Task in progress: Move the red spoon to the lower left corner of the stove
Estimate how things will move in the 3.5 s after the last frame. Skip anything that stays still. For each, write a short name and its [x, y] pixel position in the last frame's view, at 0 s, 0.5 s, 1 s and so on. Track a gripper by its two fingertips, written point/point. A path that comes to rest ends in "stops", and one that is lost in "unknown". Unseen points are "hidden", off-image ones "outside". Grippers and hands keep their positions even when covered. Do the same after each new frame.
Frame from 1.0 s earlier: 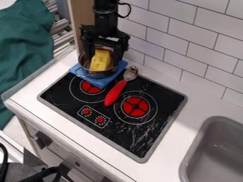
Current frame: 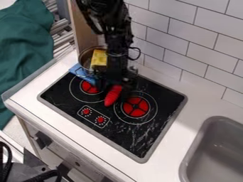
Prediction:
red-handled spoon: [121, 86] [122, 86] [116, 89] [92, 89] [69, 90] [50, 90] stops
black robot gripper: [100, 90]/[126, 97] [108, 92]/[125, 97] [104, 94]/[117, 99] [79, 95]/[92, 100] [54, 96]/[67, 101] [34, 95]/[48, 100] [33, 85]/[54, 92] [34, 71]/[58, 80]

